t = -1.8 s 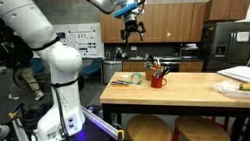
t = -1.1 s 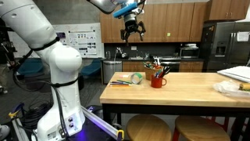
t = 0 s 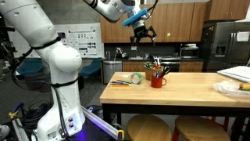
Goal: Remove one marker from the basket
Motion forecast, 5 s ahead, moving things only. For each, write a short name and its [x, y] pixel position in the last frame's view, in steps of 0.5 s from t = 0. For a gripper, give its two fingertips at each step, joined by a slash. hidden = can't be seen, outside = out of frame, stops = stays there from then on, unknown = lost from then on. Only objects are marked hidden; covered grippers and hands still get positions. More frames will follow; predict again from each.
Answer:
gripper: [154, 46]/[140, 52] [162, 44]/[149, 52] [168, 40]/[156, 48] [171, 37]/[160, 45] [169, 37]/[159, 43] [168, 39]/[157, 44] [167, 41]/[157, 46] [167, 41]/[157, 46] [164, 45]/[154, 49] [160, 49]/[151, 53] [157, 52]/[148, 55]

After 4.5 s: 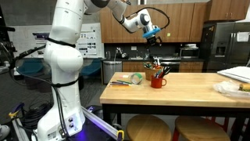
gripper: [160, 49]/[151, 53] [157, 52]/[148, 55] [157, 55]/[148, 58] [158, 55]/[149, 57] [159, 55]/[150, 57] [159, 55]/[150, 58] [160, 57]/[150, 59] [159, 58]/[150, 60] [159, 59]/[150, 60] stops

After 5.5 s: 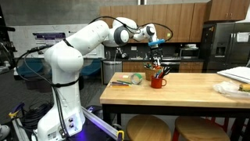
white marker with green cap: [159, 66] [159, 66] [159, 66] [159, 66] [159, 66] [159, 65] [158, 64] [156, 58] [152, 52] [148, 46] [143, 43]
gripper: [161, 59]/[152, 61] [162, 58]/[153, 60] [162, 58]/[153, 60] [161, 60]/[155, 61] [160, 61]/[156, 62] [159, 61]/[157, 61] [158, 59]/[156, 60] [157, 55]/[155, 56] [153, 49]/[152, 49] [149, 43]/[147, 43] [143, 39]/[141, 39]

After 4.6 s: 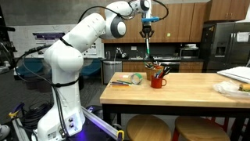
white marker with green cap: [148, 44] [142, 43] [136, 42] [131, 42] [131, 41] [131, 40] [132, 43] [132, 46] [132, 49] [133, 53] [135, 56]
gripper: [148, 42]/[146, 42] [141, 39]/[139, 39] [136, 39]/[134, 39] [132, 40]/[130, 40] [133, 40]/[131, 39] [132, 40]/[130, 39] [133, 42]/[131, 41] [133, 44]/[131, 43] [133, 47]/[131, 46] [134, 49]/[132, 48] [136, 53]/[135, 52]

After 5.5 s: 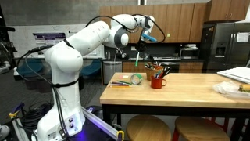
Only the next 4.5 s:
white marker with green cap: [137, 59] [139, 62] [141, 65] [142, 66] [142, 67] [143, 68] hidden hidden hidden hidden
gripper: [138, 55]/[137, 55] [139, 58]/[138, 58] [141, 61]/[140, 61] [143, 64]/[141, 63] [143, 64]/[141, 64] [143, 64]/[142, 64] [144, 65]/[139, 63] [146, 62]/[138, 60] [147, 57]/[139, 56] [147, 55]/[139, 53]

